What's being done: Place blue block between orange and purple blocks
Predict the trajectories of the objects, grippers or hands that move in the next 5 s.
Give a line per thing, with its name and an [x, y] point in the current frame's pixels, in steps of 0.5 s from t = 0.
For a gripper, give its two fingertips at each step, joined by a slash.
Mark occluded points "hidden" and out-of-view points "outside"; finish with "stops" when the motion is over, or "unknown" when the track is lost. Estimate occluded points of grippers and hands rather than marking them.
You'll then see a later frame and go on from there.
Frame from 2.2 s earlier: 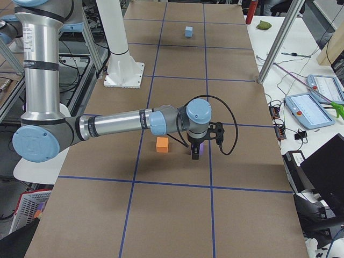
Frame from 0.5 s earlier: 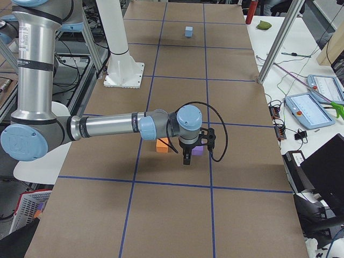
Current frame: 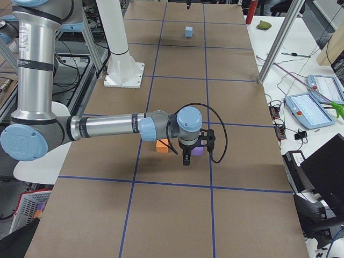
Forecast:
light blue block: [189, 32] [189, 32] [189, 32] [189, 32] [189, 32] [189, 33] [188, 56] [187, 79] [184, 88] [181, 94] [178, 97]
robot's left gripper: [189, 4]/[187, 8] [188, 16]/[186, 20] [188, 23]/[186, 28] [189, 27]/[188, 32] [188, 30]/[186, 35] [188, 33]/[188, 36] [185, 54]/[185, 57] [185, 80]/[186, 84] [181, 92]/[181, 97] [180, 94]/[180, 99] [178, 94]/[177, 100]
robot's right gripper: [187, 143]/[186, 161] [187, 143]/[186, 161] [187, 143]/[186, 161] [187, 142]/[186, 160] [187, 142]/[186, 160] [188, 140]/[188, 158] [189, 139]/[189, 157] [190, 138]/[191, 156] stops

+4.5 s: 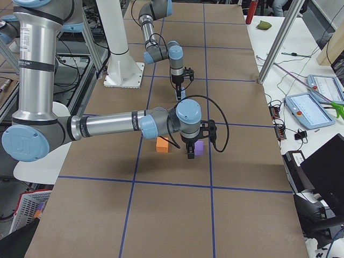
light blue block: [181, 94] [178, 97] hidden hidden hidden [178, 97] [178, 97] [180, 99] [182, 102] [185, 105] [181, 131]
robot's left gripper: [180, 94]/[180, 99] [178, 94]/[177, 100] [180, 85]/[179, 93] [186, 59]/[185, 66] [191, 36]/[190, 42] [192, 33]/[191, 39] stops
robot's right gripper: [190, 137]/[191, 155] [190, 136]/[192, 154] [191, 133]/[194, 151] [191, 117]/[193, 133] [189, 94]/[188, 107] [184, 88]/[183, 99] [181, 90]/[180, 101] [179, 93]/[179, 104] [178, 95]/[178, 103] [185, 100]/[184, 108] [180, 130]/[179, 139]

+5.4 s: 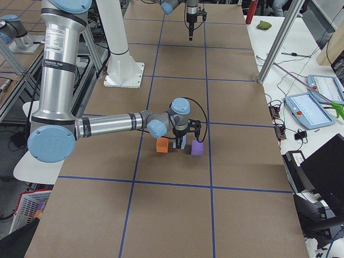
robot's left gripper: [191, 33]/[190, 39] [191, 33]/[190, 39] [191, 34]/[190, 39] [191, 33]/[190, 39] [191, 34]/[190, 39] [191, 34]/[190, 39] [191, 32]/[190, 38] [193, 12]/[190, 18] outside outside outside
robot's right gripper: [180, 138]/[179, 147] [180, 142]/[179, 151] [180, 142]/[179, 151] [180, 143]/[180, 151] [181, 141]/[181, 153] [177, 137]/[176, 152] [176, 138]/[173, 154] [174, 147]/[172, 165] [181, 150]/[181, 168] [186, 147]/[188, 165] [186, 148]/[189, 165]

